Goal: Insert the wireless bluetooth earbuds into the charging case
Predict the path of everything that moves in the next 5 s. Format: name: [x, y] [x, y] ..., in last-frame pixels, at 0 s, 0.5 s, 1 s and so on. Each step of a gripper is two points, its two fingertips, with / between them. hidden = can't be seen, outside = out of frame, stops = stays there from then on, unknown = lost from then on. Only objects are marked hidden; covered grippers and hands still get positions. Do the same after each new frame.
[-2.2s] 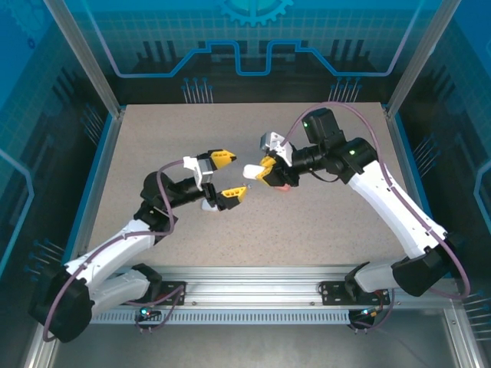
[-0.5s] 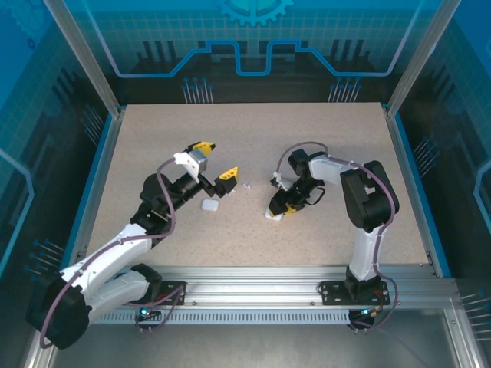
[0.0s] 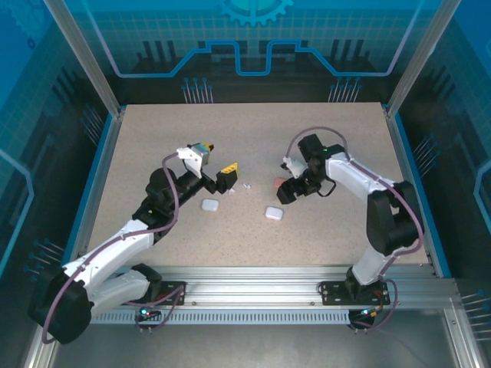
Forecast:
white charging case: [210, 205] [210, 205] [210, 205] [210, 205] [210, 205] hidden hidden hidden hidden [240, 181] [255, 171]
robot's left gripper: [213, 147]/[236, 164] [195, 146]/[219, 151] [171, 155]/[196, 153] [157, 167]/[176, 154] [149, 177]/[162, 159] [148, 177]/[161, 160] [149, 176]/[161, 159] [149, 176]/[161, 159] [150, 174]/[162, 158] [176, 170]/[185, 158] [226, 168]/[230, 164]
robot's right gripper: [281, 201]/[297, 194] [281, 186]/[301, 172] [263, 189]/[284, 170] [231, 199]/[240, 172] [209, 207]/[213, 183] [209, 217]/[212, 193] [209, 216]/[212, 196] [210, 211]/[213, 199] [218, 209]/[220, 198] [242, 189]/[245, 178] [256, 176]/[260, 164]

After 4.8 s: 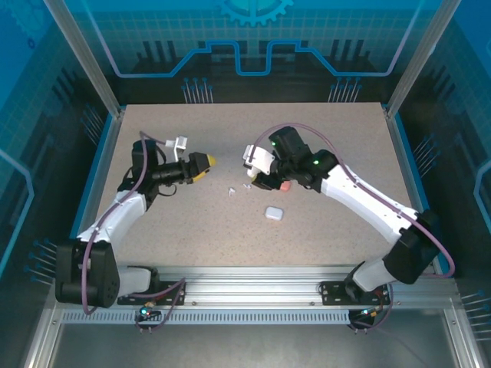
robot's left gripper: [209, 170]/[215, 162] [241, 169]/[245, 167] [251, 176]/[255, 175] [251, 176]/[255, 176] [250, 172]/[255, 171] stops

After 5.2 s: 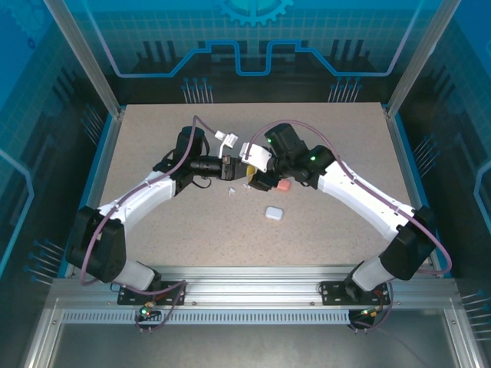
white charging case: hidden hidden [248, 163] [247, 165] [246, 166] [246, 166] [245, 165] [245, 164] [245, 163] [245, 164] [236, 163]
robot's left gripper: [252, 171]/[254, 171] [248, 162]/[250, 164] [244, 164]/[245, 169] [243, 166]/[245, 172] [243, 166]/[245, 171] [243, 166]/[244, 172] [242, 166]/[244, 171] [242, 165]/[244, 171] [241, 164]/[243, 170] [242, 167]/[244, 172] [231, 168]/[234, 173]
robot's right gripper: [251, 180]/[258, 163] [270, 184]/[286, 155] [262, 176]/[276, 145] [252, 172]/[261, 140] [249, 166]/[257, 139] [250, 160]/[259, 134] [248, 168]/[255, 142] [248, 166]/[255, 140] [248, 163]/[255, 137] [250, 159]/[258, 133] [268, 145]/[284, 130]

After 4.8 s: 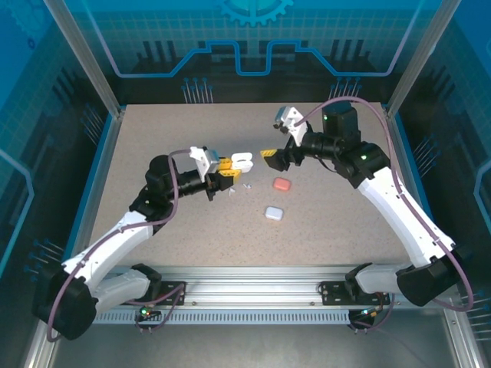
white charging case: [242, 163] [228, 163] [222, 167] [223, 168] [223, 168] [224, 169] [224, 169] [225, 168] [229, 167] [235, 164] [244, 165]
white earbud: [232, 191] [232, 191] [232, 191] hidden hidden hidden hidden hidden hidden [267, 159] [254, 161]
robot's left gripper: [237, 166]/[240, 171] [224, 168]/[227, 174] [218, 172]/[221, 178] [218, 172]/[222, 178] [219, 173]/[222, 179] [219, 173]/[222, 179] [219, 173]/[222, 179] [219, 173]/[222, 179] [222, 173]/[225, 178] [231, 168]/[234, 173] [242, 169]/[244, 174]
robot's right gripper: [263, 153]/[275, 128] [258, 163]/[273, 159] [224, 178]/[235, 174] [226, 192]/[235, 188] [227, 193]/[234, 191] [227, 194]/[233, 192] [229, 194]/[233, 193] [229, 195]/[233, 193] [241, 183]/[245, 181] [279, 154]/[283, 150] [264, 161]/[267, 156]

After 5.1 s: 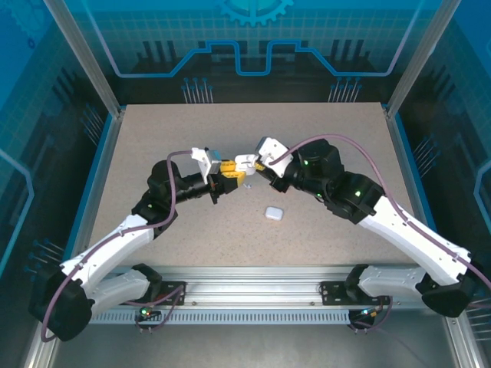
white charging case: [245, 165] [245, 165] [245, 166] [246, 166] [246, 165] [241, 163] [232, 160] [228, 161] stops
white earbud: [252, 162] hidden hidden hidden hidden [237, 164] [227, 163] [223, 165] stops
robot's left gripper: [242, 169]/[244, 174] [242, 168]/[244, 174] [242, 169]/[244, 174] [242, 169]/[245, 174] [242, 169]/[245, 174] [239, 166]/[242, 170] [226, 164]/[229, 169] stops
robot's right gripper: [258, 162]/[262, 156] [245, 162]/[248, 156] [242, 165]/[245, 158] [241, 167]/[244, 159] [240, 170]/[245, 158] [260, 156]/[283, 128] [272, 157]/[290, 150] [239, 181]/[254, 176] [228, 185]/[243, 178] [230, 192]/[245, 184] [231, 198]/[243, 190]

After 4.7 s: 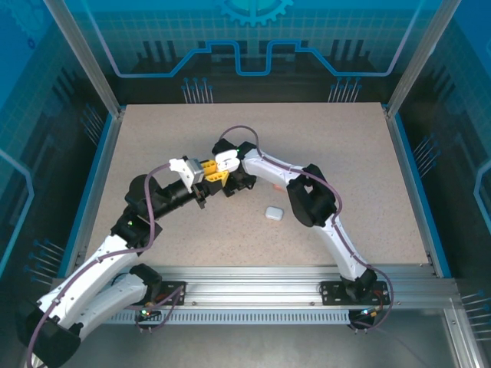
robot's right gripper: [231, 193]/[244, 186] [231, 201]/[243, 193] [232, 206]/[243, 197] [237, 208]/[249, 199] [241, 199]/[253, 191] [246, 188]/[259, 181] [243, 189]/[255, 183] [244, 194]/[254, 189] [246, 197]/[255, 193] [248, 197]/[254, 194] [250, 197]/[255, 194]

